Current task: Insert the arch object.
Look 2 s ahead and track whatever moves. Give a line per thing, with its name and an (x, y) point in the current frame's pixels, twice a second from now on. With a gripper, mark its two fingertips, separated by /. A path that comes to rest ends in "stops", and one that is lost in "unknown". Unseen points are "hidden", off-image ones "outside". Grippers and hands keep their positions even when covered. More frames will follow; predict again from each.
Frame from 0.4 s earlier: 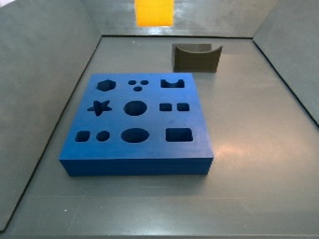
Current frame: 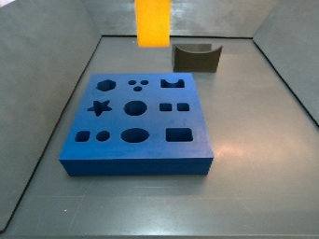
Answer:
orange arch block: (153, 14) (165, 41) (173, 60) (173, 59) (172, 69)
robot gripper: outside (149, 39)/(183, 38) (159, 58)/(189, 57) (159, 57)/(189, 57) (158, 67)/(188, 67)

